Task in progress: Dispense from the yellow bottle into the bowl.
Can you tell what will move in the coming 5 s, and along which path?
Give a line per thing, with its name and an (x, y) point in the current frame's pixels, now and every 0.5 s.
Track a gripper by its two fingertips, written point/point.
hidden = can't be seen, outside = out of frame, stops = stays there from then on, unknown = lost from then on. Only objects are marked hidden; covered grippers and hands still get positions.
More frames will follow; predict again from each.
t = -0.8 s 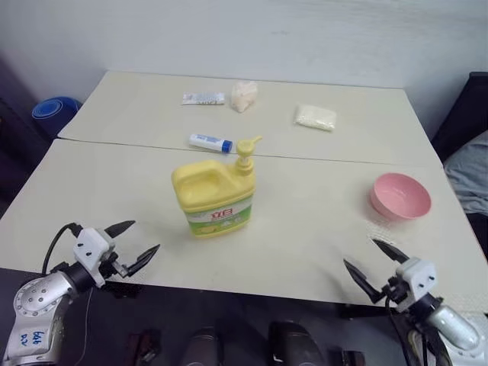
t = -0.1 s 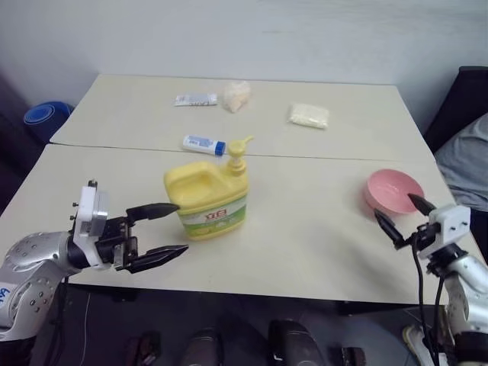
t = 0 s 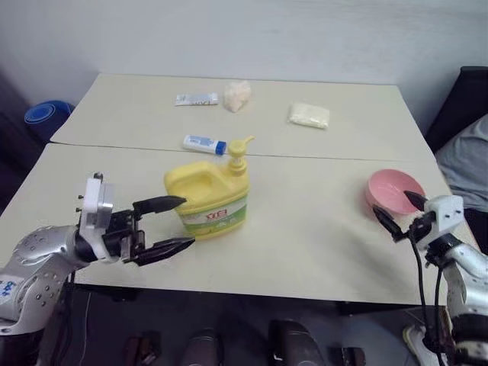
yellow pump bottle: (210, 196) (210, 196) (210, 196) (210, 196) (210, 196) (211, 196) (214, 194) (216, 193) (215, 190) stops
pink bowl: (395, 193) (396, 192) (370, 171) (328, 136) (291, 133) (271, 132) (268, 130) (270, 130) (272, 135) (274, 139) (276, 145)
left gripper: (187, 200)/(195, 239) (198, 196)/(207, 238) (209, 170)/(216, 200) (220, 128)/(223, 139) (242, 124)/(243, 128) (249, 133)/(249, 137) stops
right gripper: (372, 205)/(404, 191) (361, 197)/(381, 188) (337, 180)/(350, 173) (306, 158)/(314, 150) (276, 159)/(283, 149) (260, 158)/(266, 148) (258, 157)/(263, 148) (260, 159)/(265, 150) (262, 164)/(267, 154) (264, 168)/(268, 157) (266, 174)/(271, 163)

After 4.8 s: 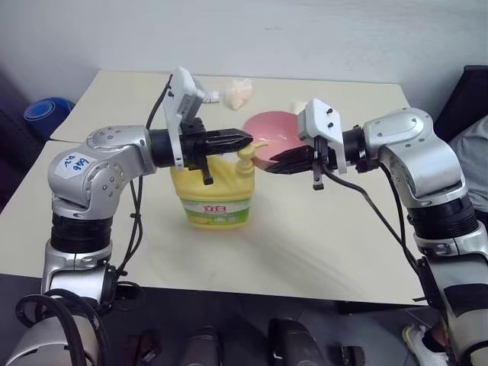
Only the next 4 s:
pink bowl: (274, 141) (279, 150) (284, 159) (285, 166) (286, 173) (288, 181) (292, 188) (303, 185) (315, 182)
left gripper: (252, 136)/(253, 140) (245, 134)/(246, 137) (238, 132)/(239, 135) (245, 125)/(245, 129) (252, 137)/(252, 142) (259, 150)/(260, 154) (258, 153)/(259, 157) (233, 130)/(234, 134) (207, 107)/(209, 111)
right gripper: (265, 170)/(269, 159) (269, 180)/(274, 169) (274, 191)/(279, 179) (275, 198)/(280, 186) (276, 207)/(281, 195) (277, 216)/(282, 204) (281, 223)/(286, 211) (291, 216)/(297, 205) (301, 209)/(307, 200)

